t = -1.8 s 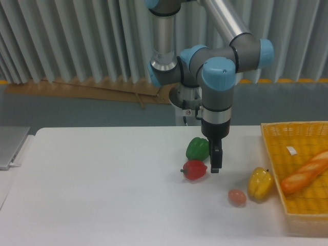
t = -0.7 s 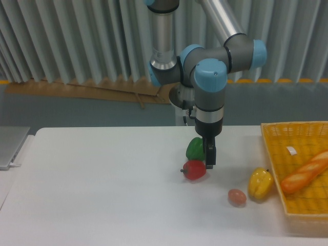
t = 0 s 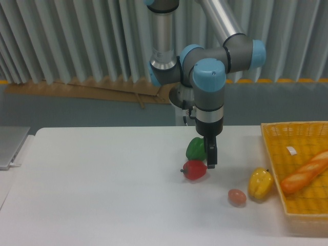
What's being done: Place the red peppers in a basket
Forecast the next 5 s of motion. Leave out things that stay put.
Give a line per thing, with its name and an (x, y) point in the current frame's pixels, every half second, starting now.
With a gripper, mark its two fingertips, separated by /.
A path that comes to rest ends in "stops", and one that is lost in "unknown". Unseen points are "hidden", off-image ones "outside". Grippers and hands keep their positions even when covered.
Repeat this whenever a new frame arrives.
red bell pepper: (194, 170) (194, 170) (194, 170) (194, 170) (194, 170) (194, 170) (194, 170) (194, 170) (194, 170) (195, 169) (200, 167)
gripper: (211, 167)/(208, 160) (209, 167)/(205, 160) (208, 168)/(200, 161) (208, 168)/(195, 161) (207, 174)/(192, 166) (201, 180)/(189, 171) (197, 181)/(187, 171) (199, 180)/(188, 171) (199, 178)/(190, 170) (199, 177)/(191, 169) (206, 175)/(197, 167)

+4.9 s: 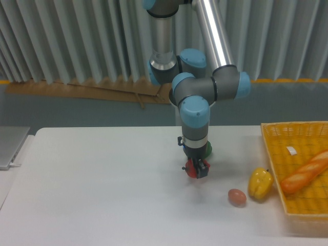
red bell pepper: (197, 169) (213, 161) (229, 154) (244, 150) (261, 145) (281, 143) (302, 142) (312, 148) (312, 159) (302, 161) (291, 151)
gripper: (202, 176)/(193, 169) (219, 169)/(209, 162) (236, 162)/(225, 155) (251, 156)/(241, 150) (268, 152)/(259, 146) (286, 150)/(281, 144) (304, 149)/(302, 143) (313, 156)/(312, 149) (313, 167)/(313, 159) (308, 172)/(310, 163) (298, 168)/(303, 159)

